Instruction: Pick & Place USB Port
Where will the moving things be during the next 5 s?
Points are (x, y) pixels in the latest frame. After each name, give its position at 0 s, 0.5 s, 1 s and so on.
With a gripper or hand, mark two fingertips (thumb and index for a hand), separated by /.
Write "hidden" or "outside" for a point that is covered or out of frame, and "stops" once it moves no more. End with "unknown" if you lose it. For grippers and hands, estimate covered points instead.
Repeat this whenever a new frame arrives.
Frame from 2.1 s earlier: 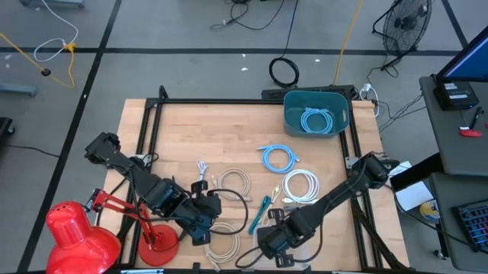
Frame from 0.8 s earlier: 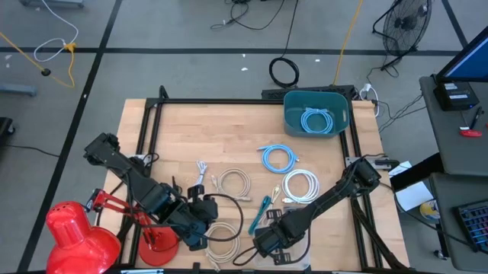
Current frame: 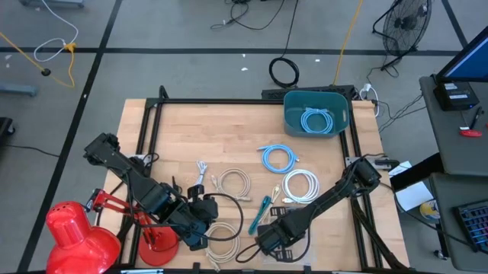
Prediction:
robot's left gripper: (215, 219)/(215, 222) (215, 219)/(215, 222) (215, 218)/(216, 221) (217, 214)/(218, 217) (224, 199)/(225, 201) (241, 176)/(243, 178) (251, 163)/(253, 165) (246, 161)/(248, 163) (245, 168)/(247, 170) (245, 172)/(246, 175) (244, 178)/(245, 181)
robot's right gripper: (277, 237)/(276, 236) (276, 242)/(275, 236) (273, 243)/(272, 236) (251, 223)/(251, 217) (260, 179)/(262, 173) (282, 137)/(286, 133) (286, 119)/(290, 117) (276, 138)/(278, 134) (277, 149)/(277, 142) stops

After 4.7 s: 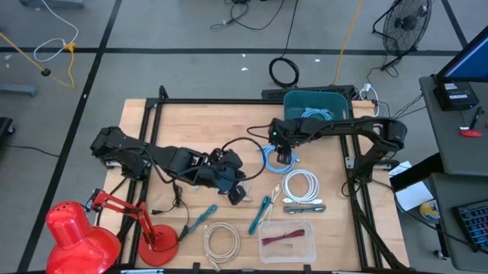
blue coiled cable: (278, 158) (278, 158) (278, 158) (278, 158) (278, 158) (277, 158) (274, 156) (271, 137) (285, 121) (305, 117) (315, 126)
teal plastic bin: (316, 113) (318, 119) (323, 130) stops
blue coiled cable: (316, 121) (321, 130) (320, 144) stops
robot's left gripper: (245, 174)/(246, 176) (243, 180)/(245, 183) (243, 179)/(245, 181) (244, 177)/(245, 180) (244, 176)/(245, 178) (244, 175)/(246, 177) (244, 174)/(246, 177) (245, 174)/(246, 176) (245, 173)/(246, 175) (240, 177)/(241, 180) (233, 171)/(234, 174)
robot's right gripper: (279, 149)/(281, 142) (278, 150)/(280, 143) (279, 151)/(281, 144) (279, 148)/(281, 141) (282, 149)/(284, 143) (284, 150)/(285, 147) (278, 148)/(279, 146) (272, 125)/(273, 124) (297, 110)/(299, 109) (324, 105)/(326, 104) (330, 124)/(332, 124)

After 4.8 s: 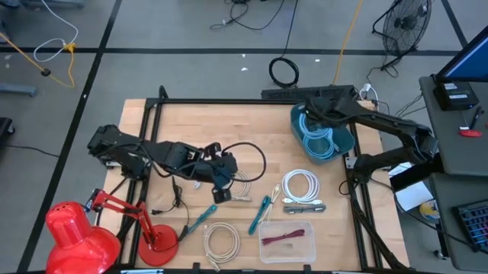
robot's right gripper: (331, 116)/(333, 116) (330, 128)/(331, 128) (329, 127)/(331, 126) (327, 127)/(332, 125) (320, 112)/(326, 110) (334, 103)/(339, 102) (337, 114)/(341, 112) (339, 116)/(344, 114) (337, 115)/(341, 112) (337, 117)/(341, 115) (338, 118)/(340, 117)

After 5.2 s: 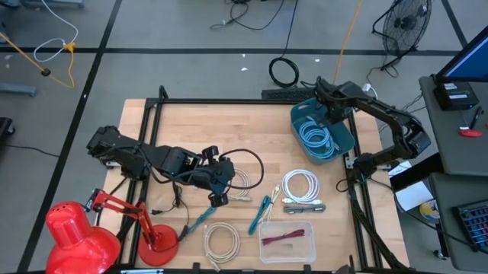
blue coiled cable: (314, 133) (314, 133) (314, 133) (314, 133) (314, 133) (314, 134) (312, 136) (310, 139) (307, 144) (306, 144) (304, 139)
teal plastic bin: (323, 130) (323, 130) (323, 130) (323, 130) (323, 130) (322, 131) (320, 133) (319, 135) (317, 139) (315, 138) (313, 133)
robot's right gripper: (338, 119)/(339, 118) (333, 110)/(335, 109) (334, 106)/(338, 105) (332, 108)/(336, 107) (333, 110)/(335, 108) (330, 111)/(331, 110) (326, 112)/(326, 112) (320, 114)/(320, 113) (309, 116)/(309, 116) (303, 116)/(303, 116) (301, 109)/(301, 109)

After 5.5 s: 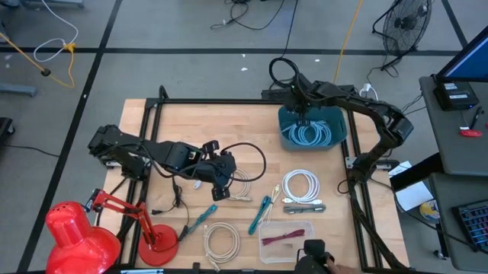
blue coiled cable: (303, 133) (300, 128) (301, 125) (302, 123) stops
teal plastic bin: (312, 127) (308, 121) (310, 118) (310, 116) stops
blue coiled cable: (315, 134) (311, 129) (313, 126) (313, 124) stops
hand on the right: (320, 269)/(327, 258) (322, 260)/(329, 250) (325, 255)/(333, 244) (324, 254)/(332, 242) (325, 251)/(334, 239) (328, 250)/(338, 237) (331, 251)/(343, 236) (332, 253)/(345, 237) (331, 256)/(343, 241) (328, 258)/(340, 244) (326, 257)/(338, 242)
robot's right gripper: (296, 105)/(296, 105) (297, 98)/(297, 98) (300, 94)/(300, 94) (299, 92)/(299, 92) (300, 90)/(300, 90) (298, 92)/(299, 86) (298, 73)/(299, 70) (308, 77)/(308, 77) (305, 87)/(305, 87) (304, 92)/(304, 92) (300, 88)/(300, 88)

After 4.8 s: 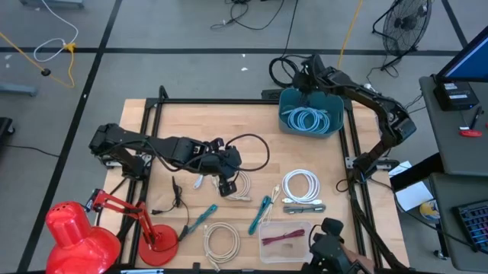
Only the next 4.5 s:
robot's right gripper: (300, 84)/(300, 84) (299, 89)/(299, 89) (298, 83)/(298, 83) (302, 86)/(302, 86) (302, 90)/(302, 90) (301, 95)/(301, 95) (298, 97)/(298, 97) (293, 70)/(293, 70) (291, 121)/(291, 121) (301, 160)/(301, 160)

